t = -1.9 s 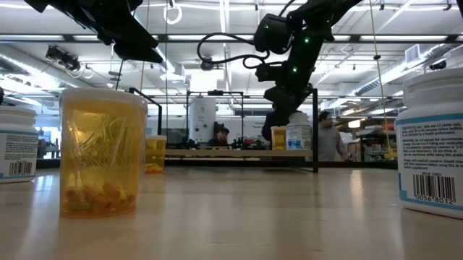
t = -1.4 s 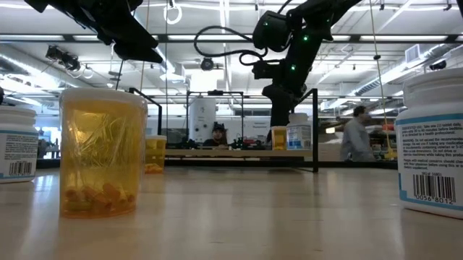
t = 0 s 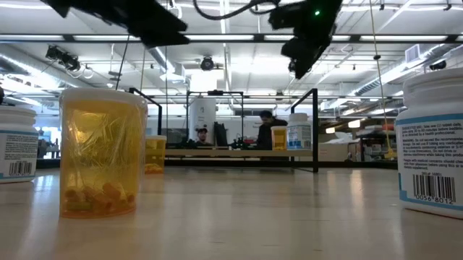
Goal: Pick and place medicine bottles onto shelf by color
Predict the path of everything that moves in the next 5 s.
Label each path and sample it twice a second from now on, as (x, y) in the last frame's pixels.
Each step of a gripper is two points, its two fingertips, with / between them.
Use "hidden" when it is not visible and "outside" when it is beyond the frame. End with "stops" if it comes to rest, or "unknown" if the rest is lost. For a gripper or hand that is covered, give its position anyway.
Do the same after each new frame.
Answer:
white medicine bottle with blue label: (299, 131) (299, 131) (299, 131) (299, 131) (299, 131) (299, 131) (299, 131) (296, 131) (289, 131) (287, 132) (285, 132)
robot's left gripper: (191, 42)/(189, 29) (230, 53)/(238, 45) (280, 79)/(288, 74) (296, 96)/(303, 91) (297, 111)/(305, 109) (299, 119)/(307, 118) (299, 121)/(307, 121) (297, 122)/(302, 122) (289, 125)/(294, 124) (286, 125)/(291, 125) (281, 128)/(289, 128)
robot's right gripper: (298, 78)/(300, 76) (332, 49)/(337, 48) (350, 61)/(355, 61) (352, 60)/(357, 60) stops

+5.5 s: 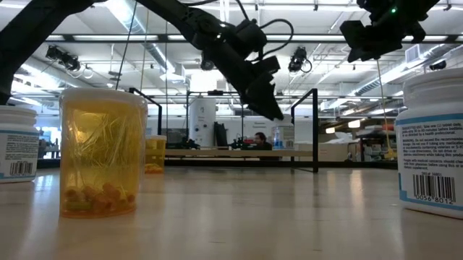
amber pill bottle with white cap: (154, 155) (154, 155) (154, 155) (154, 155) (154, 155) (154, 155) (156, 155) (161, 154) (161, 154) (161, 154) (167, 149)
robot's left gripper: (274, 120)/(282, 118) (219, 94)/(219, 85) (171, 101)/(166, 94) (150, 129)/(145, 130) (152, 137)/(148, 137) (153, 147)/(148, 149) (156, 147)/(154, 148) (194, 108)/(195, 105) (168, 130)/(165, 127) (162, 145)/(160, 143) (163, 145)/(162, 145)
robot's right gripper: (349, 61)/(361, 60) (344, 63)/(355, 59) (324, 65)/(329, 66) (321, 62)/(326, 64) (322, 63)/(326, 65) (323, 64)/(328, 66) (323, 64)/(328, 66) (324, 64)/(328, 67) (328, 68)/(333, 70) stops

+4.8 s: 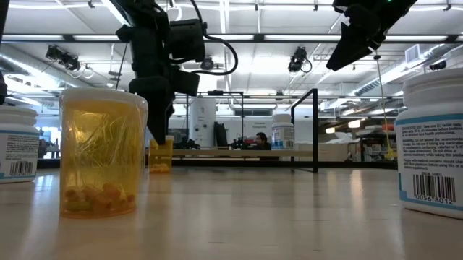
amber pill bottle with white cap: (161, 154) (176, 141) (205, 113) (234, 112) (238, 137) (243, 137) (246, 137) (246, 137) stops
robot's left gripper: (164, 146)/(162, 145) (164, 145)/(162, 145) (206, 105)/(206, 104) (235, 105)/(237, 104) (238, 130)/(241, 131) (245, 129)/(249, 129) (247, 128)/(251, 129) (249, 133)/(253, 133) (246, 134)/(250, 135) (249, 133)/(253, 134) (246, 129)/(252, 131)

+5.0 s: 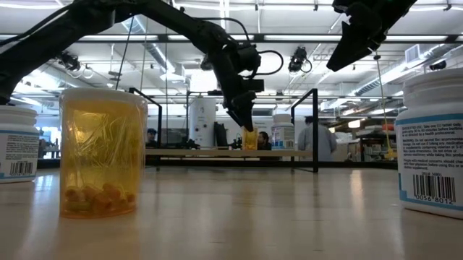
white medicine bottle with blue label: hidden hidden hidden hidden hidden hidden hidden hidden (0, 142) (1, 139) (23, 135)
robot's left gripper: (246, 129)/(252, 131) (239, 123)/(244, 125) (211, 99)/(212, 96) (212, 68)/(210, 58) (210, 54)/(206, 42) (130, 82)/(120, 64) (46, 69)/outside outside (0, 125)/outside (1, 140)/outside (34, 137)/outside
robot's right gripper: (328, 68)/(333, 71) (329, 69)/(334, 72) (334, 71)/(337, 74) (338, 67)/(339, 71) (339, 67)/(340, 72) (342, 57)/(342, 65) (338, 51)/(338, 61) stops

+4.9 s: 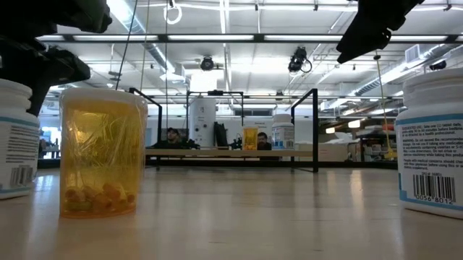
white medicine bottle with blue label: (4, 139) (101, 117) (198, 95) (244, 110) (249, 127) (249, 129) stops
robot's left gripper: (24, 138)/outside (138, 111)/(125, 104) (227, 78)/(230, 75) (244, 110)/(247, 111) (248, 124)/(250, 126) (250, 126)/(253, 126) (249, 130)/(252, 131) (248, 132)/(253, 133) (248, 130)/(252, 133) (250, 108)/(254, 108) (236, 89)/(241, 85)

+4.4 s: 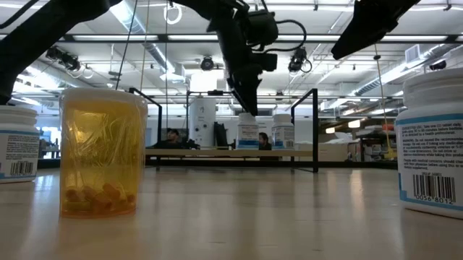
white medicine bottle with blue label: (12, 144) (12, 144) (12, 144) (12, 144) (12, 144) (7, 144) (4, 144) (43, 131) (110, 110) (184, 104) (206, 117)
robot's left gripper: (251, 114)/(255, 115) (238, 93)/(242, 89) (217, 74)/(219, 72) (119, 108)/(121, 108) (66, 112)/(54, 112) (23, 118)/(29, 125) outside/(2, 144) outside (108, 113)/(111, 110) (189, 88)/(193, 86) (204, 115)/(209, 116)
robot's right gripper: (333, 54)/(335, 59) (334, 54)/(336, 60) (336, 55)/(339, 64) (356, 90)/(357, 99) (354, 90)/(353, 98) stops

